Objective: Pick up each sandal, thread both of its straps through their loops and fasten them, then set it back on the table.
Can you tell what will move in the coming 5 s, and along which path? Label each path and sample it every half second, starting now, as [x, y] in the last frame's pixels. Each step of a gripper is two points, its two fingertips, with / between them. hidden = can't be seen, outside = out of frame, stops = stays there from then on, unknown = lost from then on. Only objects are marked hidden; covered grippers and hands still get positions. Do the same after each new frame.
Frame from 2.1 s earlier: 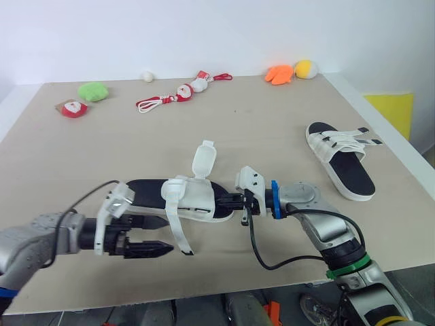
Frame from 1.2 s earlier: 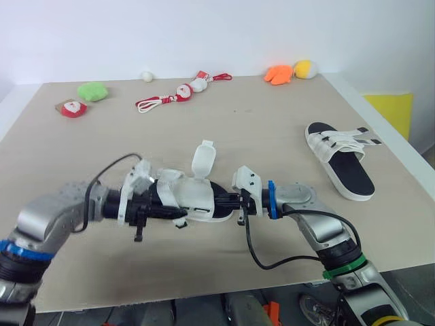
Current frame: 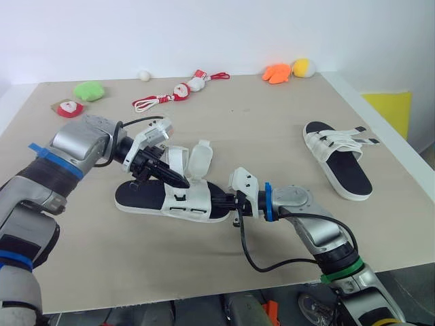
left gripper: [189, 184]/[189, 187] [188, 191]/[188, 193] [187, 197]/[187, 200] [185, 199]/[185, 202] [183, 206]/[183, 209] [181, 214]/[180, 217] [176, 220]/[176, 224] [160, 214]/[164, 225] [145, 208]/[151, 227] [153, 213]/[158, 228] [168, 220]/[171, 228]

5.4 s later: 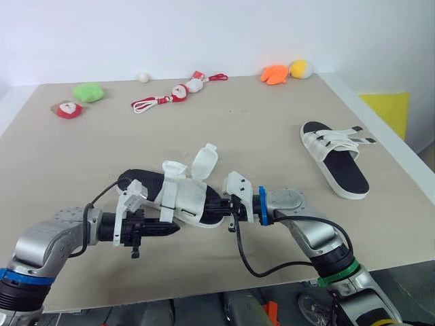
white sandal with black insole: [173, 194] [171, 198] [169, 201] [169, 201] [169, 202] [167, 202] stops
left gripper: [179, 226]/[180, 228] [176, 261]/[177, 264] [173, 278]/[174, 281] [155, 248]/[159, 268] [137, 217]/[143, 255] [161, 233]/[158, 264] [182, 245]/[177, 275] [188, 244]/[182, 264] [193, 242]/[188, 253] [195, 232]/[191, 235] [183, 184]/[181, 187]

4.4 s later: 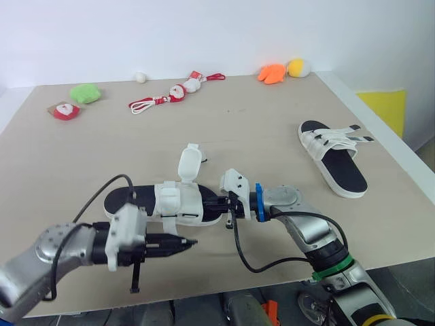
left gripper: [197, 241]/[192, 244] [185, 194]/[183, 197] [175, 156]/[175, 159] [170, 160]/[170, 163] [171, 165]/[171, 168] [172, 170]/[172, 173] [171, 168]/[170, 171] [169, 160]/[166, 165] [179, 158]/[178, 164] [188, 156]/[190, 162] [197, 153]/[200, 158]

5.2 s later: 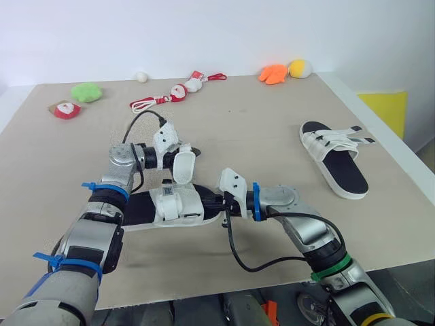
white sandal with black insole: [163, 205] [162, 205] [162, 210] [161, 213] [161, 213] [159, 213] [159, 213] [160, 209] [162, 200] stops
left gripper: [200, 151]/[201, 153] [203, 126]/[203, 129] [237, 177]/[235, 179] [241, 167]/[236, 183] [193, 120]/[209, 153] [167, 186]/[175, 211] [175, 231]/[184, 256] [193, 245]/[196, 251] [200, 222]/[201, 224] [192, 199]/[193, 201] [189, 186]/[189, 188]

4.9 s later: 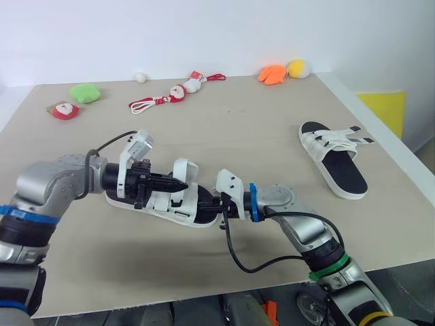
left gripper: [188, 185]/[188, 187] [192, 190]/[193, 192] [197, 195]/[197, 198] [197, 200]/[197, 203] [195, 205]/[195, 207] [193, 210]/[192, 212] [185, 201]/[188, 227] [169, 206]/[174, 235] [172, 220]/[181, 246] [186, 227]/[190, 237] [187, 240]/[187, 242]

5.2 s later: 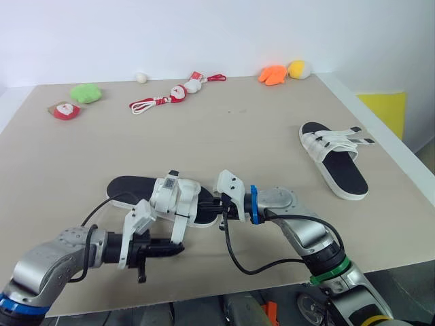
left gripper: [184, 247]/[184, 249] [177, 267]/[177, 270] [162, 242]/[166, 272] [159, 227]/[157, 262] [180, 236]/[175, 262] [190, 246]/[185, 262] [196, 229]/[195, 232] [203, 180]/[203, 183] [196, 165]/[197, 168] [191, 166]/[192, 169] [194, 166]/[196, 169]

